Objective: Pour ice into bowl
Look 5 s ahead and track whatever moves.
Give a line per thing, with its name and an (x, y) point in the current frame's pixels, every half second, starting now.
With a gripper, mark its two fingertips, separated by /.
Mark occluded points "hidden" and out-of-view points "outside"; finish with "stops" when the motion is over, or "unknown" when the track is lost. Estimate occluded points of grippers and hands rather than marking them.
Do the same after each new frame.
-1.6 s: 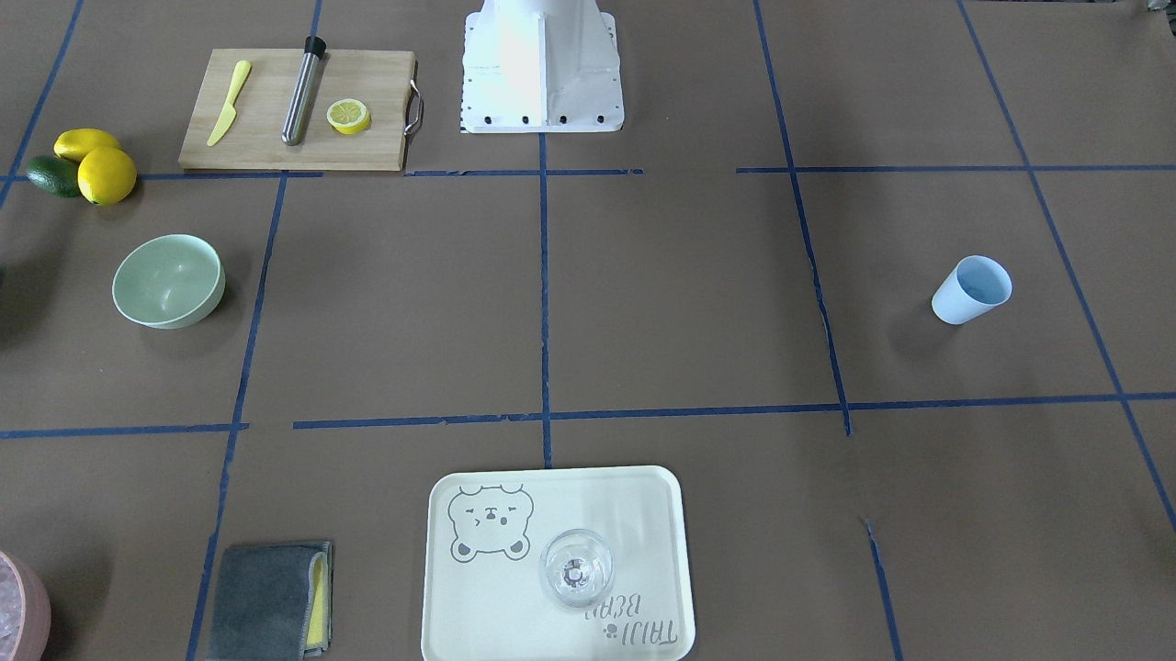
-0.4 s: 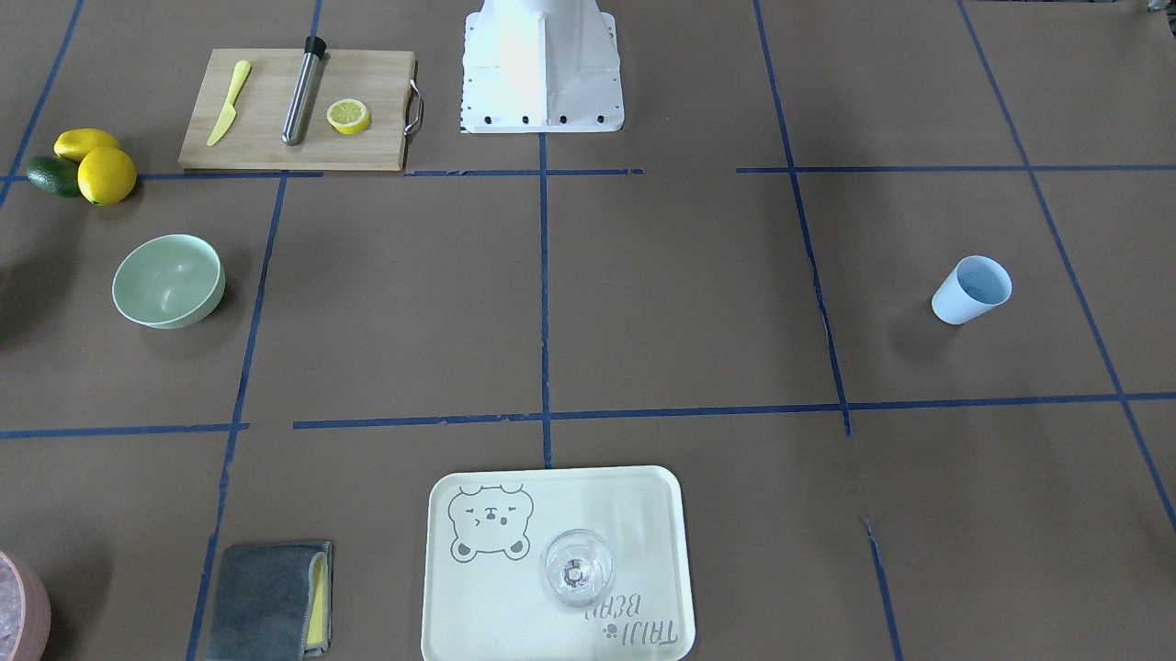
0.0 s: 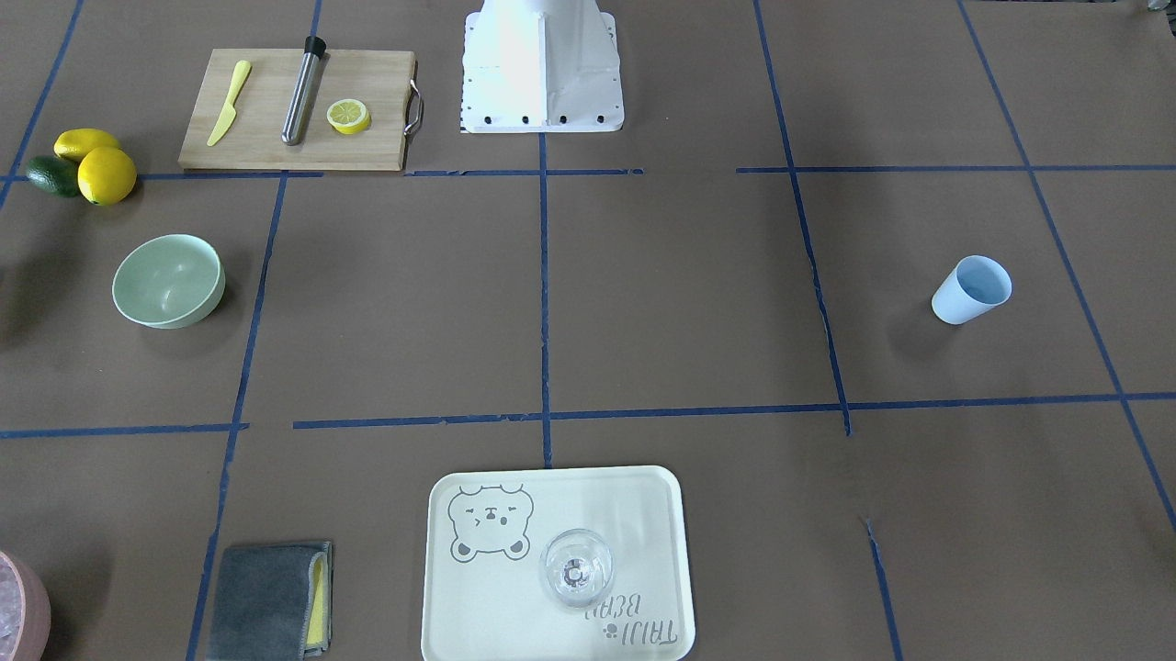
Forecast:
pale green bowl: (169, 281) (169, 281) (169, 281) (170, 283) (171, 284) (231, 282) (320, 277) (410, 273) (550, 279) (699, 288) (710, 288)
robot's right gripper: outside outside (148, 308)/(78, 341) (173, 311)/(107, 340) (154, 315)/(127, 327) (148, 316)/(145, 317) (221, 313)/(218, 315) (407, 291)/(404, 293) (569, 276)/(566, 277) (667, 292)/(664, 293) (681, 294)/(659, 296)

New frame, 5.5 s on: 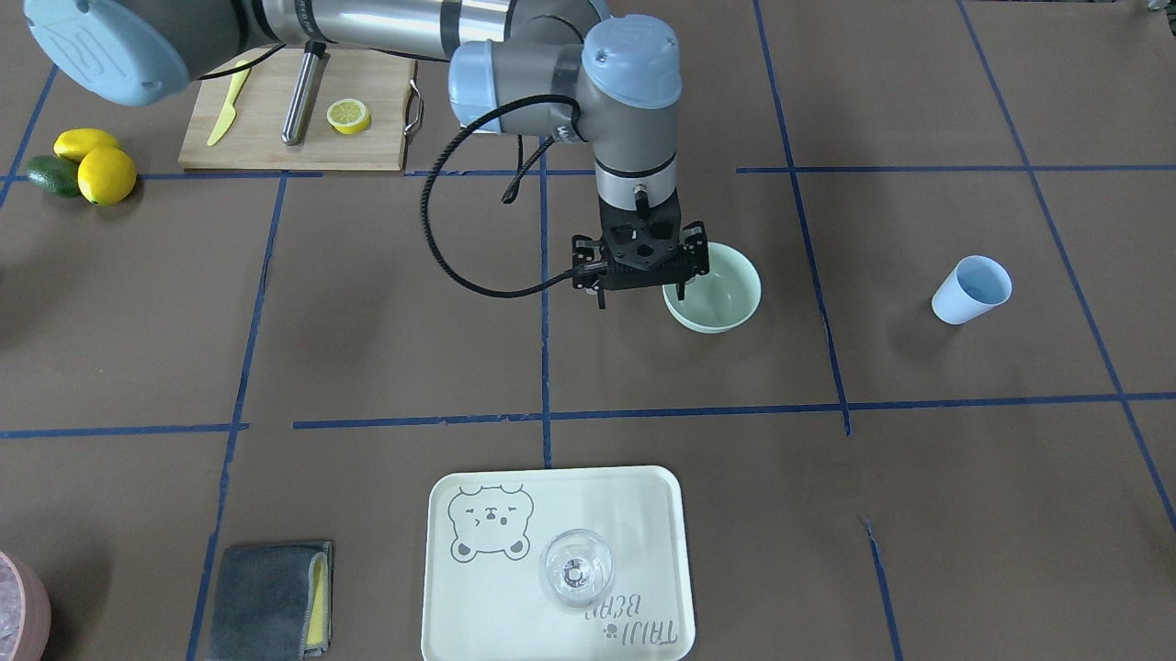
robot's left gripper: outside outside outside outside outside/(1120, 232) (1082, 277)/(1013, 264) (1027, 266)/(964, 263) (1020, 261)/(958, 263) (1014, 264)/(952, 268) (993, 285)/(933, 289) (979, 297)/(922, 302)
robot's right gripper: (682, 297)/(612, 306) (447, 334)/(367, 359) (65, 365)/outside outside outside outside outside stops

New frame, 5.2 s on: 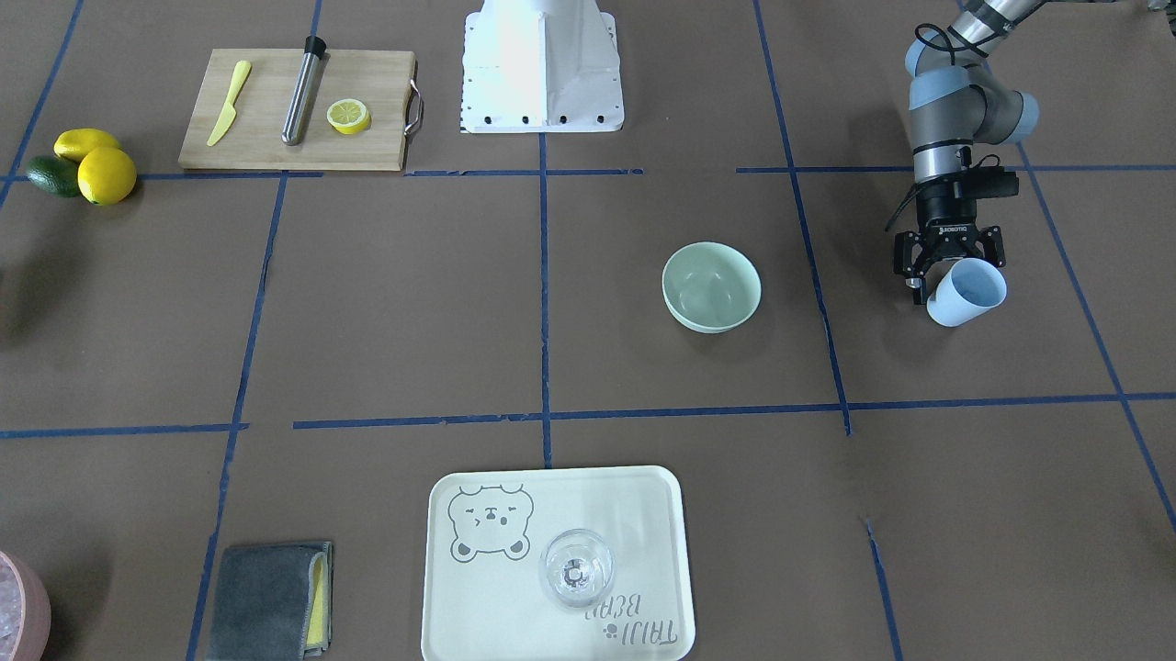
light blue cup: (967, 292) (967, 292) (968, 292) (968, 290) (968, 288) (935, 271) (900, 264) (863, 267) (832, 271) (820, 276) (808, 281)
clear ice cubes: hidden hidden hidden hidden hidden (921, 268) (901, 268) (864, 269) (834, 270) hidden hidden
robot's left gripper: (980, 299)/(923, 304) (989, 302)/(933, 307) (990, 303)/(935, 309) (984, 308)/(938, 313) (981, 307)/(941, 310) (959, 297)/(913, 295) (922, 283)/(871, 277) (896, 284)/(846, 279) (846, 304)/(801, 301) (831, 304)/(795, 304) (823, 303)/(803, 309)

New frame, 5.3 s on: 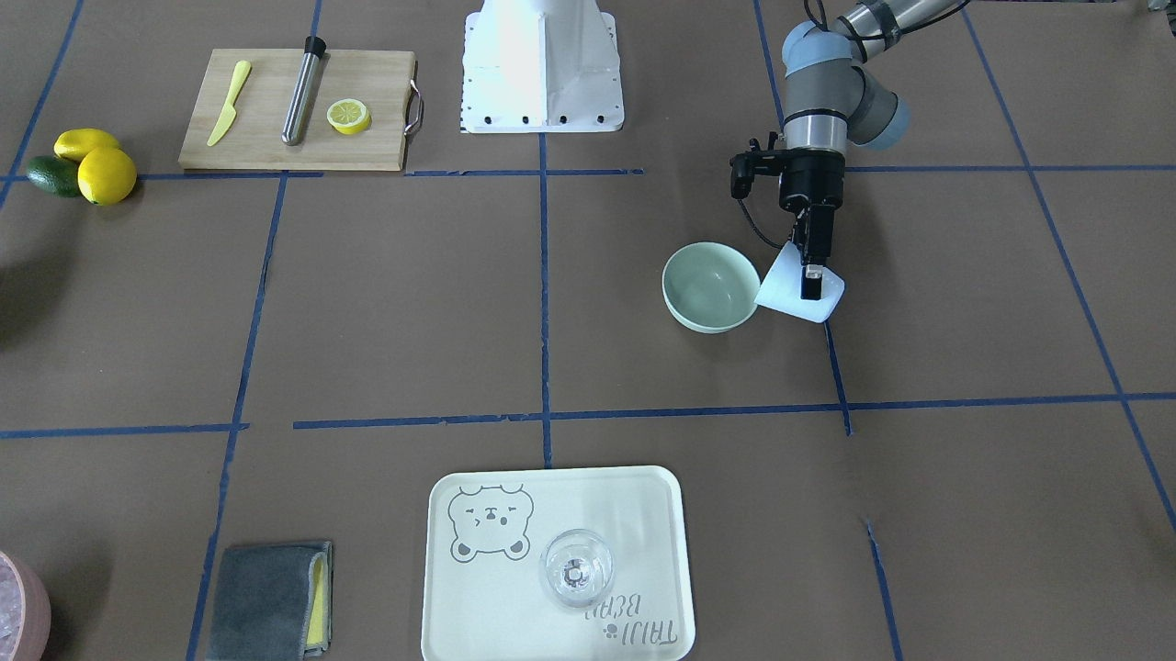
light blue cup: (799, 285) (789, 284) (778, 283) (771, 277) (769, 264) (765, 248) (761, 231) (763, 219) (776, 217) (814, 224) (904, 254)
robot's left gripper: (811, 302)/(801, 310) (786, 302)/(788, 310) (771, 299)/(785, 308) (771, 296)/(789, 305) (769, 286)/(784, 298) (780, 264)/(771, 281) (788, 258)/(747, 265) (781, 246)/(728, 234) (780, 243)/(729, 226) (809, 255)/(764, 236) (916, 278)/(874, 266)

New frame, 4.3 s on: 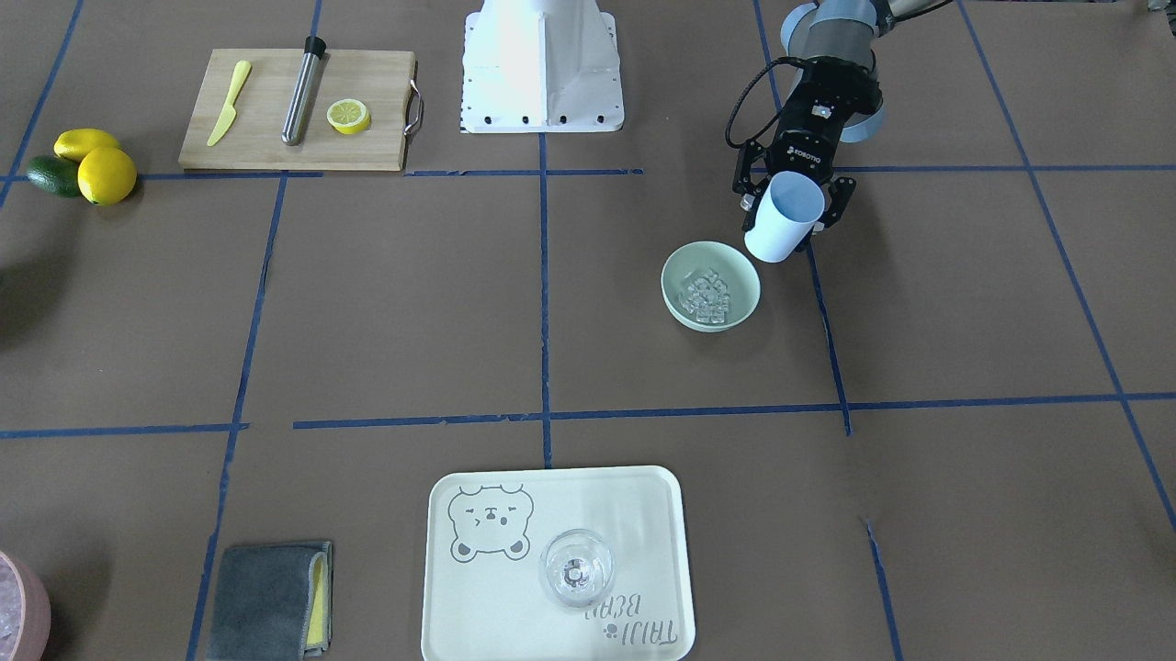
light blue cup: (785, 215) (875, 244) (965, 273) (974, 281) (982, 289) stops
robot's left gripper: (798, 251)/(750, 233) (871, 266)/(830, 250) (979, 299)/(934, 295) (997, 311)/(954, 309) (1000, 313)/(957, 313) (994, 312)/(952, 312) (995, 310)/(946, 309) (997, 302)/(937, 300) (1001, 283)/(936, 276) (1046, 285)/(974, 276) (1145, 288)/(1055, 277)

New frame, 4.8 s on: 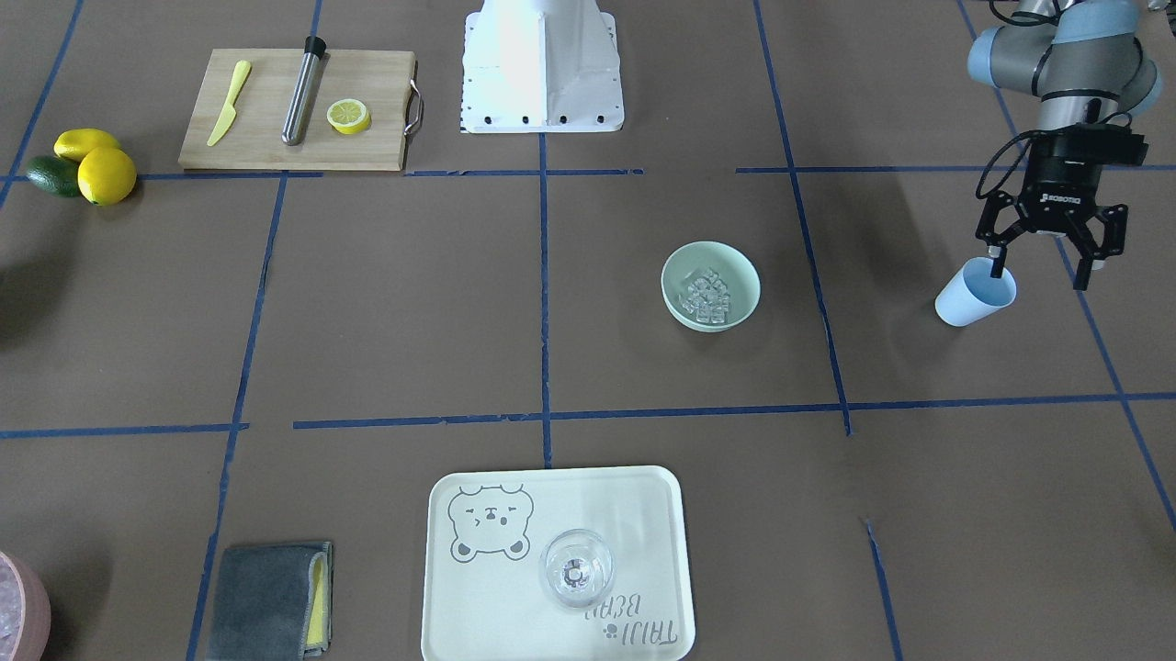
pale green bowl: (711, 288) (711, 288) (711, 288) (711, 288) (711, 288) (711, 288) (711, 288) (711, 288) (710, 286) (708, 284) (681, 296)
clear ice cubes: (704, 297) (704, 297) (704, 297) (704, 297) (704, 297) (704, 297) (704, 297) (704, 297) (702, 296) (700, 295) (675, 306)
robot's left gripper: (1089, 290)/(1009, 279) outside/(1143, 267) outside outside outside stops
robot's right gripper: outside outside outside outside (150, 237)/(73, 286) (461, 237)/(392, 274) (642, 269)/(574, 292) (699, 289)/(637, 302) (682, 295)/(640, 303) (671, 294)/(655, 298) (672, 299)/(668, 300)

